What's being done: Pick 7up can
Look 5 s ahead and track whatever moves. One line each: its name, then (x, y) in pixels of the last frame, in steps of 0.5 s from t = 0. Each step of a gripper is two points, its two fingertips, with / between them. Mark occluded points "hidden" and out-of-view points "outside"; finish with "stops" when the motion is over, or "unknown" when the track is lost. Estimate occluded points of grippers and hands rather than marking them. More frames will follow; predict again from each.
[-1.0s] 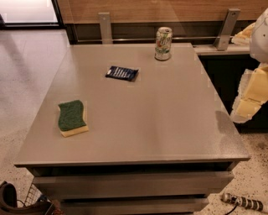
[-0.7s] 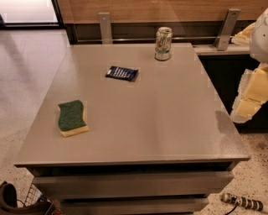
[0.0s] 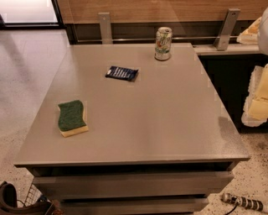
robot gripper: (248, 122)/(238, 39) (248, 96)/(261, 29) (241, 82)/(266, 27) (216, 72)/(253, 27) (201, 58)/(240, 22) (197, 55)/(235, 20) (180, 47)/(213, 16) (164, 43)/(193, 15) (157, 44)/(185, 19) (156, 46)/(183, 24) (156, 45)/(174, 31)

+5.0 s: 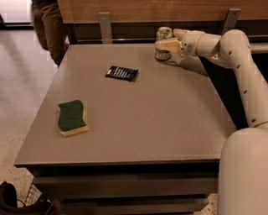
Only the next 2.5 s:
7up can: (163, 44) (164, 42) (162, 42) (162, 36) (164, 24) (165, 16)
robot gripper: (156, 45)/(174, 31) (159, 42)/(168, 34) (157, 42)/(166, 34) (156, 37)/(166, 28) (157, 24)/(167, 14) (157, 16)/(168, 5)

